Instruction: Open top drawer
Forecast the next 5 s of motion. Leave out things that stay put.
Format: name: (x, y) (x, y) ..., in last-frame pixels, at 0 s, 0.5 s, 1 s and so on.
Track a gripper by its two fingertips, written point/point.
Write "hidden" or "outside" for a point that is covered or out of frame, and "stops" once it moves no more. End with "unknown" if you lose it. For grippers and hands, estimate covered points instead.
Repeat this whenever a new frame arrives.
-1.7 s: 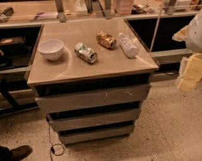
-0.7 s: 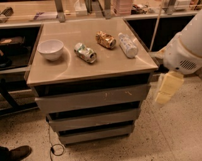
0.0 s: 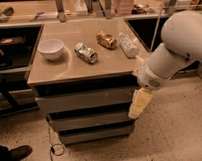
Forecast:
robot gripper with yellow fingers: (132, 118)/(130, 111) (124, 121)/(122, 114) (119, 120)/(118, 114) (116, 119)/(116, 112) (117, 120)/(116, 114) (118, 119)/(117, 114) (120, 113)/(119, 109) (119, 113)/(118, 109) (117, 114)/(116, 109) (115, 113)/(115, 109) (116, 108)/(116, 104)

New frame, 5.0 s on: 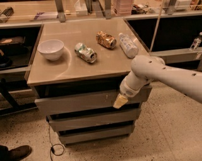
grey top drawer: (92, 86) (93, 92) (93, 94) (93, 94) (93, 96) (93, 99) (94, 102) (95, 104) (95, 105) (95, 109) (95, 112)
robot gripper with yellow fingers: (116, 108)/(116, 104) (117, 108)/(117, 103) (118, 108)/(118, 103) (118, 109)/(118, 104) (119, 111)/(119, 106) (121, 114)/(120, 108) (123, 117)/(122, 111) (125, 121)/(124, 114) (125, 122)/(124, 114) (126, 126)/(126, 118) (128, 130)/(127, 121)

